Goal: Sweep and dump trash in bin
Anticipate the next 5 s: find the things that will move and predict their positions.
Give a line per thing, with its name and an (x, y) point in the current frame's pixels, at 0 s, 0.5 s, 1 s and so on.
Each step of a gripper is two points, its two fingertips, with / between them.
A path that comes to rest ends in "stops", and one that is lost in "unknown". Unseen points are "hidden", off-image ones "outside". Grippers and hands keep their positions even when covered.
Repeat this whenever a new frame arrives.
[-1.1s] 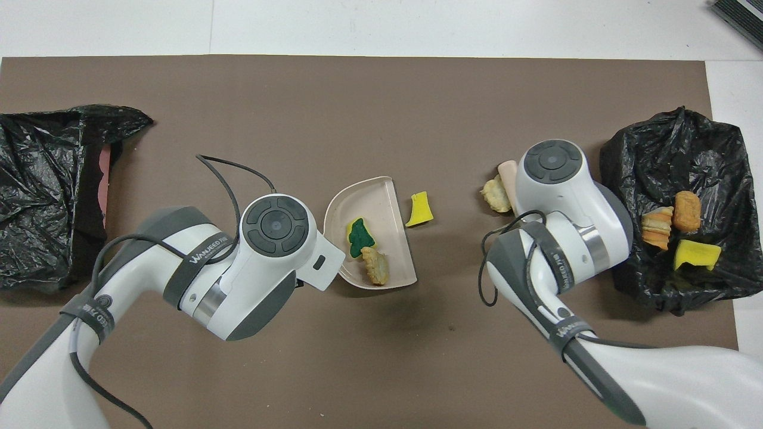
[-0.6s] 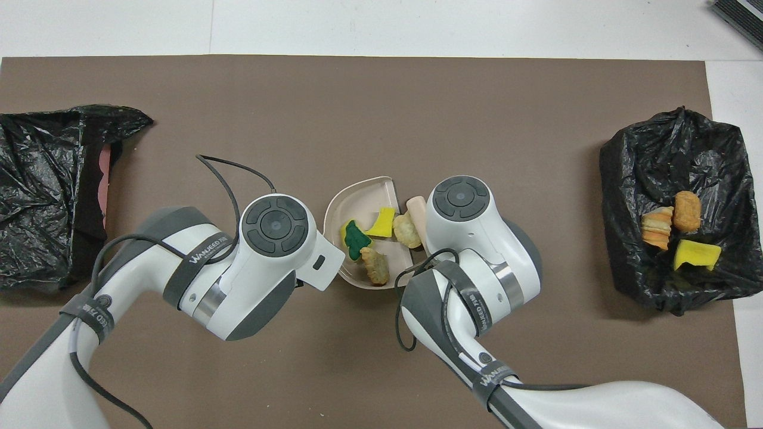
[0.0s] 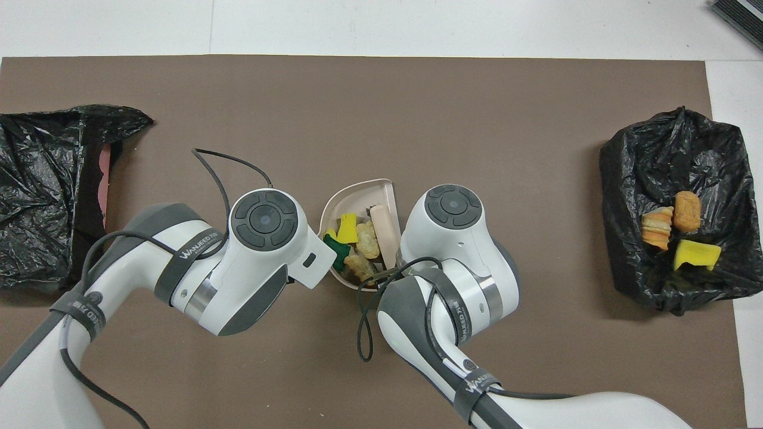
beige dustpan: (353, 236) (345, 236) (329, 232) (265, 215) (169, 198) (54, 174) hidden hidden hidden hidden (2, 174)
beige hand brush: (395, 271) (423, 257) (441, 258) (399, 302) (359, 336) stops
yellow sponge scrap: (347, 228) (351, 223) (339, 219) (275, 201) (178, 183) (62, 159) hidden hidden hidden (10, 206) hidden
green and yellow sponge scrap: (335, 248) (329, 243) (312, 237) (250, 223) (158, 210) (51, 190) hidden hidden hidden hidden hidden
elongated bread piece: (359, 268) (351, 266) (332, 263) (270, 249) (179, 237) (71, 216) hidden hidden hidden (50, 235) (50, 235)
chunky bread piece: (368, 238) (374, 234) (363, 229) (299, 211) (204, 191) (90, 167) (9, 161) (25, 183) (43, 193) stops
robot's left gripper: (278, 247)/(277, 232) (267, 241)/(268, 226) (232, 229)/(233, 214) (130, 221)/(130, 205) (20, 217)/(16, 199) outside outside outside outside outside outside
robot's right gripper: (415, 284)/(404, 287) (463, 269)/(451, 272) (443, 302)/(430, 304) (378, 351)/(365, 352) (363, 360)/(350, 360) (377, 355)/(330, 357) (449, 307)/(394, 316) (560, 236)/(501, 254) (677, 210)/(611, 218) (738, 210)/(673, 206) (749, 209)/(684, 203)

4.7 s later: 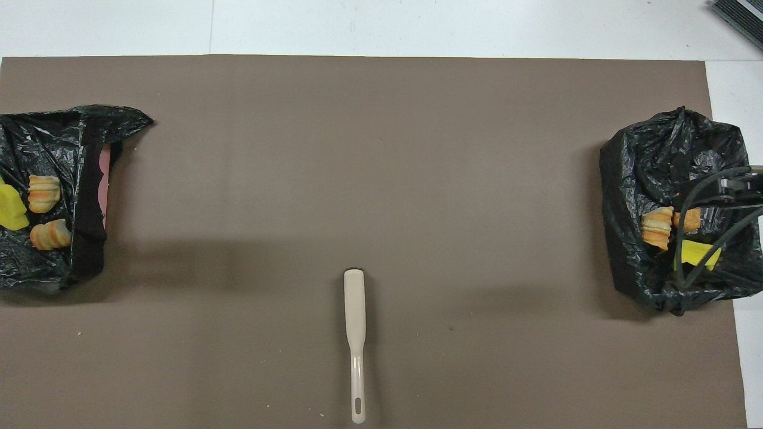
beige dustpan: hidden (2, 174) (97, 153) (182, 145) (275, 141) (344, 143) (358, 146) stops
robot's left gripper: outside outside (13, 198)/(0, 181) (162, 200)/(147, 190) (277, 206)/(262, 201) (337, 212)/(322, 210) (359, 203)/(345, 202) (362, 201)/(329, 199) (295, 191)/(243, 185) (177, 194)/(113, 184) (88, 211)/(14, 197)

